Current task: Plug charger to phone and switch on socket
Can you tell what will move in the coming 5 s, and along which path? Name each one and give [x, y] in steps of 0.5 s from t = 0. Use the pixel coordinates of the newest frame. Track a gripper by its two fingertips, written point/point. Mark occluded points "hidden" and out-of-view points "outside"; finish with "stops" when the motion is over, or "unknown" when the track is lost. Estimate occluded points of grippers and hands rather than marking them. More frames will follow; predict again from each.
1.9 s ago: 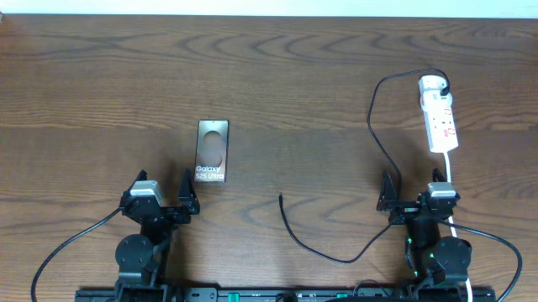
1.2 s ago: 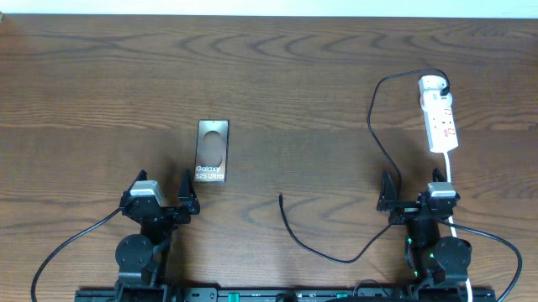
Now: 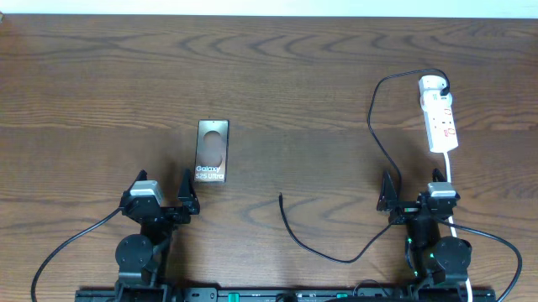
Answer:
robot's left gripper: [147, 173]/[188, 172] [147, 173]/[188, 172] [147, 173]/[188, 172] [147, 173]/[188, 172] [147, 173]/[188, 172] [147, 173]/[188, 172] [148, 173]/[188, 172] [136, 149]/[181, 145] [165, 99]/[205, 97] [174, 119]/[213, 116] [186, 126]/[224, 126]

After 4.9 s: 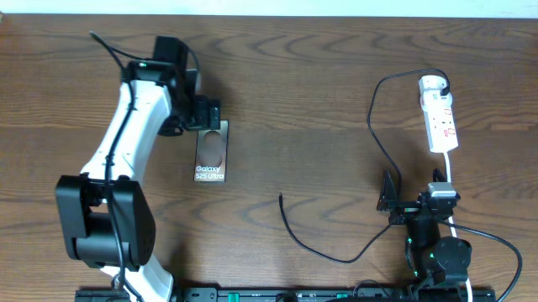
robot's left gripper: [181, 126]/[220, 125] [189, 130]/[227, 130] [191, 133]/[229, 132] [194, 136]/[231, 136] [196, 139]/[233, 141] [197, 144]/[234, 146] [196, 148]/[233, 150] [196, 152]/[232, 155] stops

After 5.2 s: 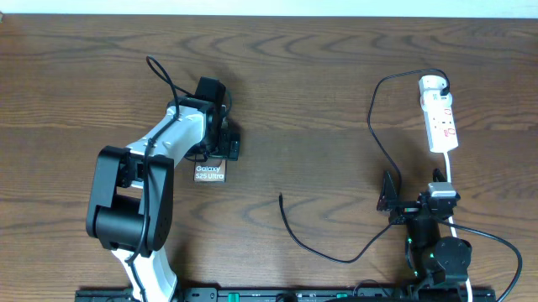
Galaxy smartphone: [212, 151] [212, 151] [212, 151] [212, 151] [210, 151] [210, 151] [210, 151] [212, 149] [219, 143] [239, 131] [249, 129]
robot's left gripper: [198, 152]/[234, 156] [198, 152]/[234, 156] [198, 152]/[234, 156] [199, 152]/[233, 156] [202, 152]/[229, 155] [202, 152]/[229, 155] [202, 152]/[229, 155] [203, 152]/[229, 155] [206, 142]/[233, 144] [219, 139]/[246, 141] [248, 135]/[266, 115]

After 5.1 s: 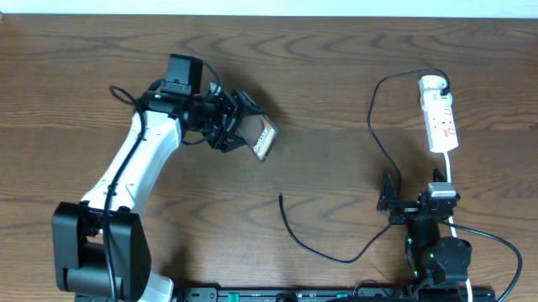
Galaxy smartphone: [250, 130] [259, 127] [263, 125] [250, 122] [235, 132] [236, 132] [236, 131] [233, 134] [227, 141] [233, 144] [239, 146]
robot's left gripper: [250, 137]/[265, 112] [262, 140]/[267, 108] [267, 141]/[271, 108] [254, 137]/[259, 105] [231, 144]/[237, 115] [233, 144]/[240, 115] [234, 144]/[240, 114] [234, 144]/[237, 114] [223, 157]/[225, 127] [231, 160]/[234, 130] [237, 161]/[240, 131]
robot's right gripper: [387, 172]/[433, 171] [387, 172]/[433, 171] [387, 172]/[433, 171] [387, 172]/[433, 171] [391, 169]/[437, 168] [379, 163]/[421, 156] [322, 104]/[341, 94] [286, 107]/[296, 121] [250, 128]/[268, 139] [235, 137]/[254, 143] [236, 138]/[251, 143]

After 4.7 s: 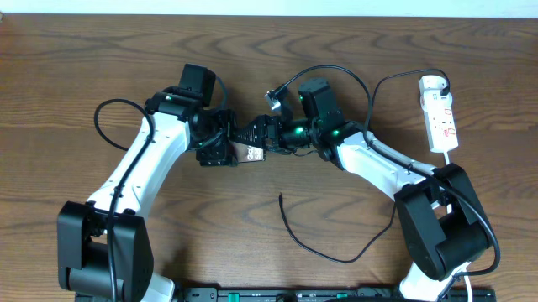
Galaxy smartphone: [238, 145] [240, 146] [241, 145] [242, 145] [242, 145] [243, 145] [256, 137] [280, 116] [290, 75] [286, 51] [276, 55]
robot's left gripper: [235, 160]/[238, 131] [239, 161]/[242, 131] [242, 160]/[244, 131] [241, 159]/[244, 130] [241, 161]/[244, 128] [242, 165]/[246, 126] [242, 157]/[245, 118] [233, 127]/[243, 89] [232, 79]/[244, 47] [243, 57]/[254, 26] [259, 61]/[272, 32]
robot's right gripper: [235, 137]/[252, 144] [233, 140]/[249, 145] [234, 144]/[243, 146] [241, 144]/[241, 144] [241, 144]/[241, 144] [240, 144]/[241, 144] [258, 133]/[259, 133] [294, 120]/[294, 120] [299, 74]/[299, 75] [296, 53]/[296, 53] [283, 56]/[283, 57]

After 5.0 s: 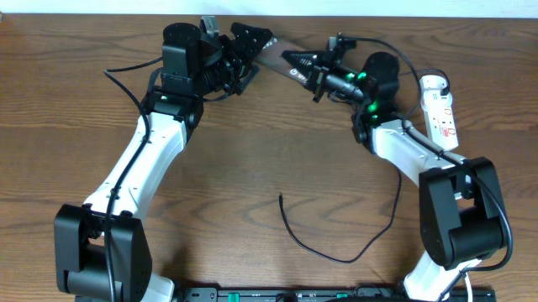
Galaxy smartphone: [276, 55] [269, 57] [263, 58] [262, 56] [262, 56] [263, 56] [222, 50] [209, 64] [200, 81] [187, 79] [177, 78]
robot's left gripper: [259, 61]/[272, 32] [254, 58]/[265, 27] [255, 46]/[258, 37] [255, 42]/[255, 41] [255, 42]/[255, 41] [253, 42]/[254, 40] [215, 35]/[215, 34] [197, 53]/[197, 53] [202, 61]/[202, 61] [183, 59]/[183, 58] [177, 58]/[177, 58]
robot's right gripper: [283, 56]/[283, 57] [269, 60]/[268, 61] [269, 59]/[269, 59] [269, 58]/[269, 58] [268, 58]/[268, 59] [271, 42]/[264, 75] [276, 42]/[270, 76] [275, 89]/[286, 115] [284, 167]/[309, 175] [270, 200]/[297, 201] [275, 208]/[295, 208]

